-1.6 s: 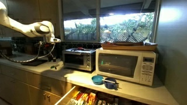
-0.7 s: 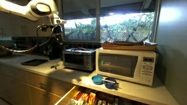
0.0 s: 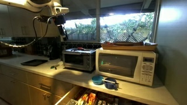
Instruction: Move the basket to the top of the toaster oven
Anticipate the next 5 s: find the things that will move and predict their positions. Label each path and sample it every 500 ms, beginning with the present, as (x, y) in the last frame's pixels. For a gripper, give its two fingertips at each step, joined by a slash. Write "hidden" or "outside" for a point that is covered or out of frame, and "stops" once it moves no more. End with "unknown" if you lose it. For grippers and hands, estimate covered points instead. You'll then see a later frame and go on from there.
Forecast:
gripper: (66, 41)/(68, 40) (91, 32)/(92, 30) (113, 25)/(113, 22) (114, 25)/(115, 22) (118, 39)/(119, 33) (122, 43)/(122, 37) (122, 42)/(122, 36) (117, 43)/(116, 37) (119, 45)/(118, 39) (119, 46)/(119, 40) (120, 46)/(119, 42)

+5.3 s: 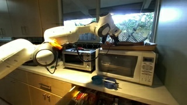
gripper: (119, 47)/(118, 42) (116, 47)/(116, 46) (120, 43)/(119, 41) (122, 37)/(120, 33) (122, 40)/(121, 36) (122, 39)/(121, 37) (121, 39)/(121, 36) (119, 41)/(118, 37) (121, 44)/(120, 42) (121, 43)/(121, 41) (121, 45)/(120, 43)

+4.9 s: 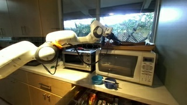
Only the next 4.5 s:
round brown basket: (123, 44) (123, 43) (122, 38) (121, 34) (106, 29) (91, 26) (85, 30) (86, 34) (87, 39) (87, 45)
gripper: (121, 44)/(120, 42) (121, 45)/(121, 44) (122, 46)/(121, 45) (123, 38)/(123, 38) (115, 24)/(115, 24) (95, 25)/(95, 25) (88, 30)/(87, 30) (91, 33)/(90, 33) (89, 38)/(89, 38) (88, 44)/(88, 44)

